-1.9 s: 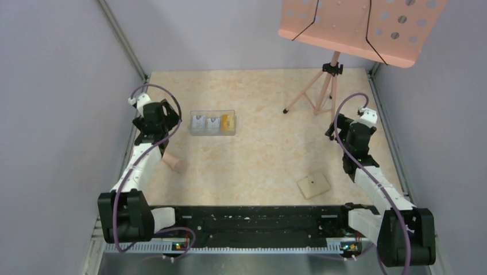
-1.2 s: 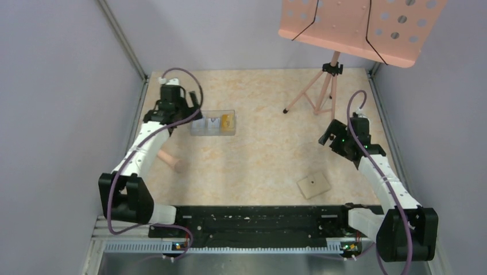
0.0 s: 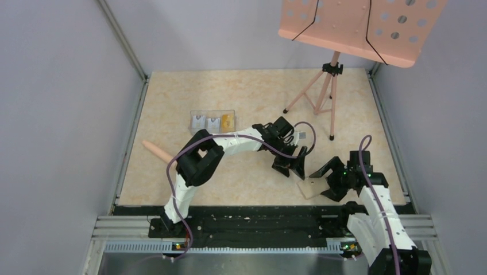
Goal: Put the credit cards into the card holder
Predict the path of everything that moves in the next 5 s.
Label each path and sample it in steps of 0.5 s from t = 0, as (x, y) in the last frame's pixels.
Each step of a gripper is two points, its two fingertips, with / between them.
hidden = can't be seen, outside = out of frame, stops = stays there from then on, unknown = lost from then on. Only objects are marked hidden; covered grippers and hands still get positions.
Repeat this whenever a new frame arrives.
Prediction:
beige card holder: (314, 185) (313, 185) (310, 182) (304, 176) (301, 172) (298, 169) (288, 157) (282, 149) stops
robot's left gripper: (289, 176)/(304, 178) (291, 181)/(304, 181) (294, 175)/(303, 174) (280, 176)/(290, 176) (268, 165)/(281, 165) (261, 153)/(272, 149) (267, 150)/(276, 144) (275, 145)/(275, 145) (275, 146)/(275, 146) (277, 146)/(277, 146) (273, 144)/(286, 146)
robot's right gripper: (311, 176)/(322, 192) (317, 183)/(327, 197) (312, 170)/(320, 178) (314, 169)/(314, 169) (313, 162)/(314, 162) (306, 160)/(306, 160) (293, 145)/(293, 145) (291, 141)/(291, 141) (288, 142)/(293, 148) (286, 148)/(286, 148) (288, 146)/(288, 146)

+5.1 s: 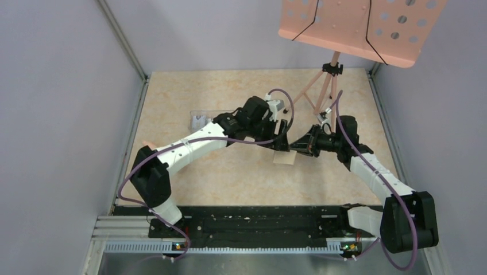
beige card holder: (285, 151) (288, 155) (288, 156) (287, 158) (287, 158) (281, 156) (272, 152) (267, 154) (267, 153) (264, 155) (260, 157)
robot's left gripper: (275, 145)/(289, 149) (272, 149)/(285, 155) (265, 152)/(271, 153) (252, 152)/(266, 151) (268, 153)/(277, 152) (271, 156)/(271, 156) (265, 135)/(265, 135) (261, 137)/(261, 137) (262, 142)/(262, 142) stops
robot's right gripper: (288, 147)/(288, 147) (289, 150)/(290, 151) (289, 153)/(290, 153) (289, 154)/(289, 155) (289, 155)/(289, 155) (289, 154)/(289, 154) (289, 130)/(300, 133) (273, 130)/(281, 128) (266, 135)/(271, 132) (265, 153)/(271, 149) (266, 150)/(266, 150)

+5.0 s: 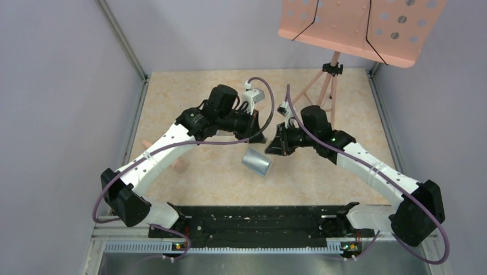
robot's left gripper: (265, 140)/(265, 140) (232, 139)/(244, 139) (233, 156)/(242, 154) (243, 158)/(248, 157) (246, 151)/(254, 150) (254, 149)/(258, 150) (256, 148)/(256, 148) (256, 146)/(256, 146) (258, 142)/(258, 142) (248, 143)/(254, 142) (243, 154)/(250, 153)
robot's right gripper: (266, 150)/(266, 150) (267, 150)/(267, 150) (266, 151)/(266, 151) (266, 151)/(266, 151) (265, 154)/(265, 154) (263, 157)/(263, 157) (267, 147)/(270, 147) (271, 150)/(276, 149) (263, 149)/(265, 148) stops

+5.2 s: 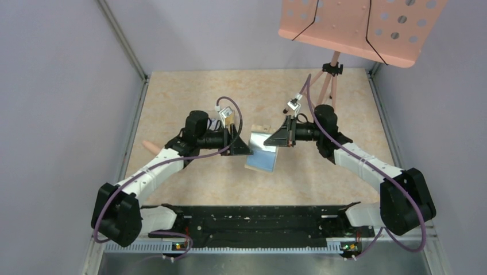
beige card holder: (262, 150) (260, 149) (258, 153) (254, 165) (255, 161) (262, 161) (269, 163) stops
robot's left gripper: (247, 153)/(253, 152) (254, 153)/(254, 153) (248, 159)/(248, 159) (244, 170)/(244, 170) (233, 158)/(247, 158) (225, 145)/(241, 140) (204, 137)/(220, 128) (204, 140)/(223, 133) (219, 142)/(238, 136) (212, 149)/(232, 142) (206, 143)/(226, 136)
robot's right gripper: (264, 142)/(264, 142) (266, 137)/(266, 138) (267, 145)/(276, 145) (261, 160)/(262, 159) (260, 155)/(260, 155) (270, 161)/(270, 161) (272, 160)/(279, 165) (284, 151)/(297, 155) (261, 137)/(273, 139) (234, 116)/(244, 118) (234, 125)/(234, 125)

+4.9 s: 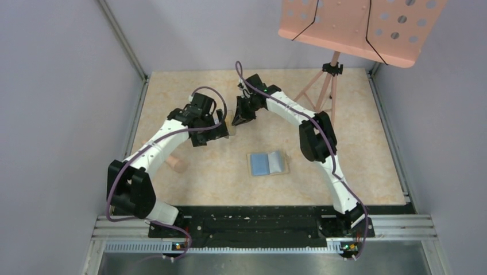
clear plastic card tray: (213, 125) (221, 133) (226, 137) stops
gold credit card: (228, 123) (235, 130) (239, 135) (240, 137) stops
robot's left gripper: (206, 144)/(227, 137) (208, 143)/(228, 136) (220, 144)/(237, 136) (230, 141)/(238, 136) (234, 137)/(237, 136) (236, 138)/(236, 138) (240, 137)/(240, 137) (238, 139)/(240, 139) (239, 139)/(239, 139) (239, 138)/(239, 138) (241, 136)/(241, 136)
robot's right gripper: (233, 125)/(234, 125) (242, 129)/(243, 129) (242, 142)/(249, 143) (244, 135)/(253, 137) (246, 136)/(248, 137) (245, 136)/(246, 136) (245, 137)/(246, 137) (246, 138)/(247, 138) (248, 136)/(250, 136) stops

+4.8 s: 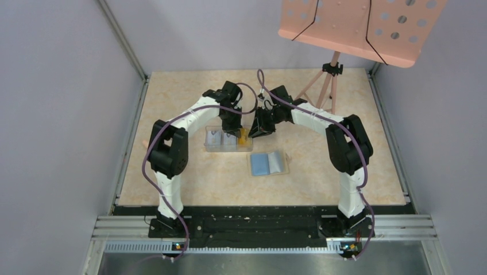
gold credit card: (243, 137) (243, 137) (246, 137) (246, 138) (246, 138) (248, 136) (251, 134) (255, 131) (256, 130) (259, 136) (270, 150)
robot's left gripper: (240, 137)/(240, 137) (242, 135)/(244, 135) (243, 138)/(244, 137) (247, 135)/(249, 134) (249, 139)/(249, 139) (244, 129)/(244, 129) (249, 132)/(249, 132) (255, 132)/(255, 132) (254, 134)/(254, 134) (250, 143)/(253, 140) (241, 170)/(246, 167)
robot's right gripper: (249, 136)/(252, 137) (252, 140)/(254, 140) (253, 140)/(255, 141) (253, 140)/(255, 141) (253, 140)/(255, 141) (251, 135)/(259, 136) (258, 137)/(264, 141) (257, 133)/(258, 135) (257, 132)/(258, 133) (259, 136)/(259, 136) (275, 160)/(275, 160)

